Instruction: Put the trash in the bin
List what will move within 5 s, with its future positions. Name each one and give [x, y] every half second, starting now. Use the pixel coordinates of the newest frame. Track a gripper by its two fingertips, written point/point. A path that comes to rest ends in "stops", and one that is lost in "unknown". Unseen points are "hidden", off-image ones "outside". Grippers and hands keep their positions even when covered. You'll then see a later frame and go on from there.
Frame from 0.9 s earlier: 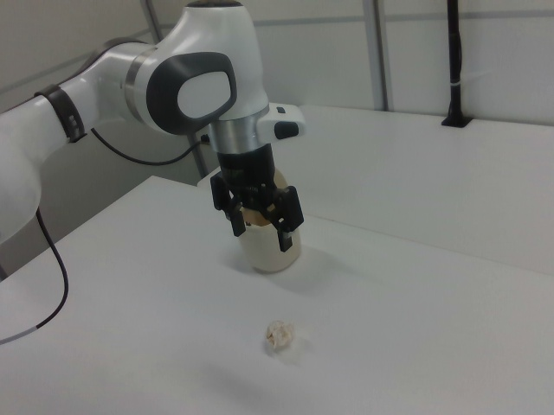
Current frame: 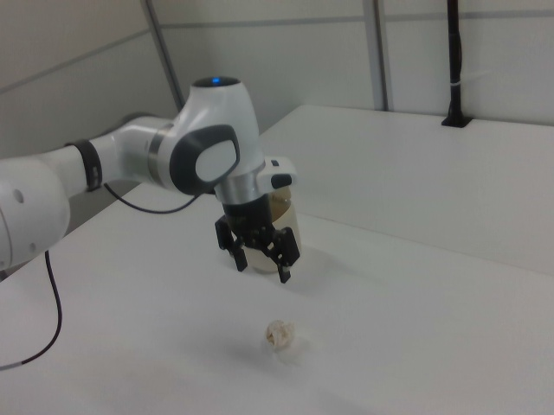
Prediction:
crumpled white paper ball: [280, 335] [280, 335] [280, 334] [280, 333] [277, 312] [266, 252] [259, 214] hidden hidden hidden hidden
gripper: [284, 279]/[245, 268] [299, 312]/[264, 305] [288, 338]/[255, 332] [290, 348]/[263, 343] [288, 331]/[278, 329] [282, 252]/[274, 249] [258, 218]/[252, 214] [259, 217]/[247, 207] [263, 218]/[243, 202] [248, 253]/[221, 243] [261, 262]/[225, 254]

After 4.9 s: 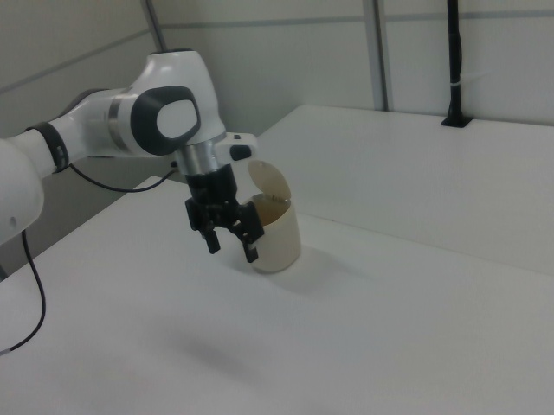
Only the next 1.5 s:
gripper: [253, 260]/[218, 252] [301, 277]/[259, 265] [303, 279]/[261, 266] unknown

